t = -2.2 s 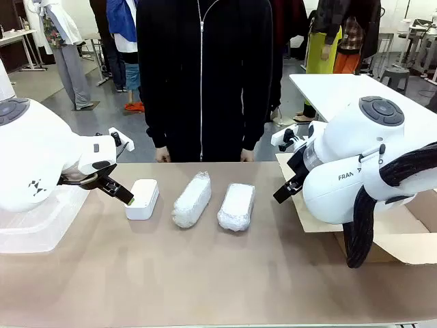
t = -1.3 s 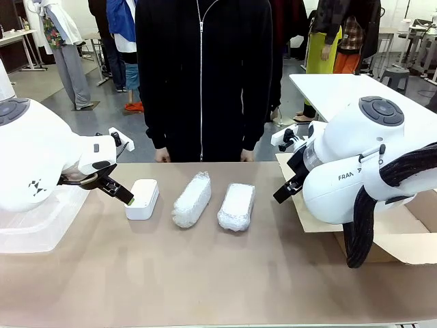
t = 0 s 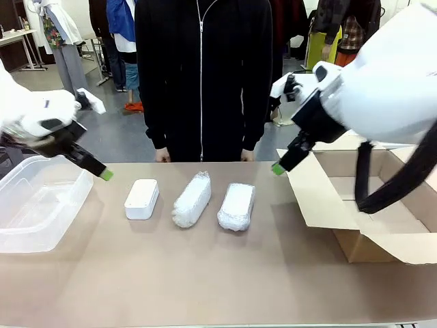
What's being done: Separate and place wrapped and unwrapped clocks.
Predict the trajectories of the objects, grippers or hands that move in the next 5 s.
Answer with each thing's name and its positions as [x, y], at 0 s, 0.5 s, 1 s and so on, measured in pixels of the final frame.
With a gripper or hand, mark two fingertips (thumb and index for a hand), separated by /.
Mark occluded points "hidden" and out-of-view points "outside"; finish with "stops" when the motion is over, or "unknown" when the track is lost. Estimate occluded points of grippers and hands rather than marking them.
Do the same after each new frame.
hand on the left: [169, 162]/[165, 166] [169, 162]/[165, 166] [169, 162]/[165, 166] [169, 162]/[165, 166] [167, 138]/[159, 145] [164, 133]/[147, 150] [163, 131]/[144, 153] [162, 130]/[144, 152] [165, 131]/[147, 153] [169, 132]/[151, 154] [170, 131]/[152, 153]
robot's left gripper: [108, 177]/[89, 162] [69, 163]/[57, 149] [66, 164]/[56, 147] [66, 165]/[56, 147] [66, 165]/[56, 147] [66, 165]/[56, 147] [66, 165]/[56, 147] [66, 165]/[56, 147] [67, 164]/[56, 147] [119, 160]/[91, 154] [140, 158]/[108, 158]
robot's right gripper: [292, 151]/[277, 171] [301, 147]/[295, 172] [301, 144]/[294, 167] stops

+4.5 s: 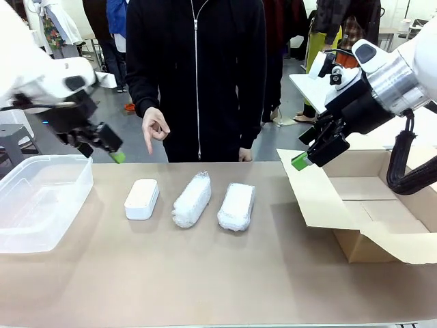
white rectangular clock: [142, 200] [142, 200] [142, 200] [142, 200] [142, 200] [142, 200] [142, 200] [142, 200] [142, 200] [141, 198] [125, 177]
hand on the left: [169, 132]/[151, 154] [170, 131]/[152, 153] [170, 131]/[152, 152] [170, 131]/[152, 152] [170, 131]/[153, 152] [171, 131]/[153, 152] [171, 132]/[154, 153] [171, 132]/[154, 153] [171, 132]/[154, 153] [175, 130]/[166, 134] [173, 147]/[167, 148]
robot's left gripper: [119, 160]/[91, 154] [140, 158]/[108, 158] [137, 160]/[104, 159] [144, 179]/[113, 178] [153, 186]/[124, 185] [153, 191]/[123, 191] [156, 193]/[127, 193] [156, 197]/[128, 197] [154, 199]/[132, 199] [154, 198]/[132, 198] [144, 176]/[119, 176]

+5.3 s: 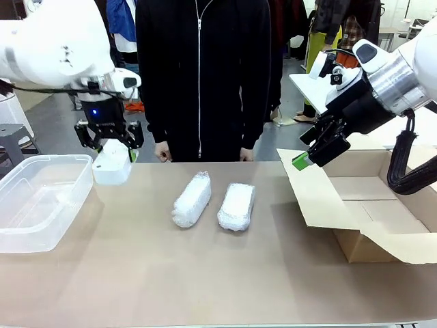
white rectangular clock: [113, 162] [110, 160] [111, 156] [111, 156] [105, 157] [75, 159] [44, 161] [40, 172] [47, 181] [51, 193] [52, 195]
robot's left gripper: [132, 160]/[104, 159] [129, 157]/[101, 157] [130, 154]/[102, 153] [130, 153]/[101, 153] [130, 153]/[101, 153] [109, 149]/[80, 148] [43, 155]/[12, 154] [58, 174]/[32, 172] [63, 184]/[38, 183] [69, 184]/[37, 185] [62, 177]/[28, 178]

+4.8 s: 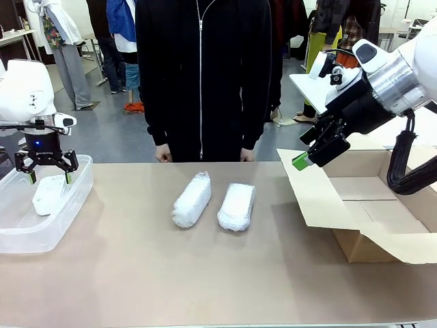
robot's left gripper: [67, 183]/[35, 183] [47, 161]/[9, 163] [33, 136]/outside [34, 138]/outside [34, 137]/outside [34, 137]/outside [35, 137]/outside [59, 134]/[25, 134] [53, 154]/[36, 145] [82, 156]/[67, 142] [81, 159]/[68, 145]

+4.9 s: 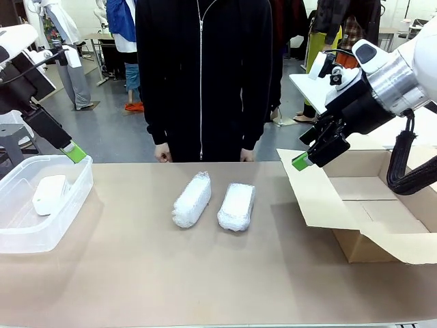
hand on the left: [171, 161]/[166, 163] [182, 146]/[174, 158] [193, 132]/[183, 153] [195, 125]/[185, 149] [192, 123]/[183, 147] [192, 126]/[182, 150] [195, 125]/[184, 149] [199, 126]/[186, 150] [198, 126]/[185, 150] stops
robot's right gripper: [304, 142]/[296, 166] [304, 142]/[296, 166] [304, 142]/[296, 166] [304, 142]/[296, 166] [304, 142]/[296, 166] [304, 142]/[296, 166] [304, 142]/[296, 166] [304, 142]/[296, 166] [290, 138]/[280, 157] [231, 147]/[201, 145] [216, 161]/[182, 154]

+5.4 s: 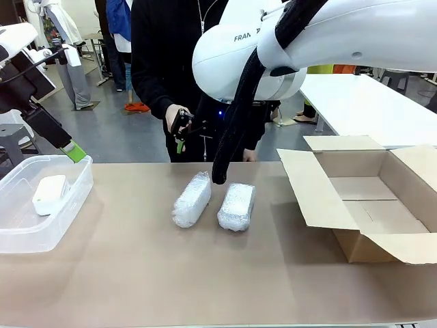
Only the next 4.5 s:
bubble-wrapped clock: [192, 200] [192, 200] [192, 200] [192, 200] [192, 200] [192, 200] [192, 200] [189, 188] [181, 167] [178, 158]
hand on the left: [195, 126]/[184, 150] [195, 126]/[184, 150] [195, 126]/[184, 150] [195, 126]/[184, 150] [196, 126]/[184, 150] [196, 126]/[184, 150] [196, 126]/[185, 150] [191, 126]/[181, 140] [179, 138]/[171, 144] [171, 154]/[166, 157]
robot's right gripper: [215, 157]/[181, 150] [210, 179]/[177, 169] [208, 187]/[179, 176] [210, 187]/[184, 175] [208, 199]/[182, 188] [202, 204]/[183, 195] [198, 203]/[190, 200] [201, 199]/[186, 194] [194, 164]/[176, 158] [193, 155]/[174, 150]

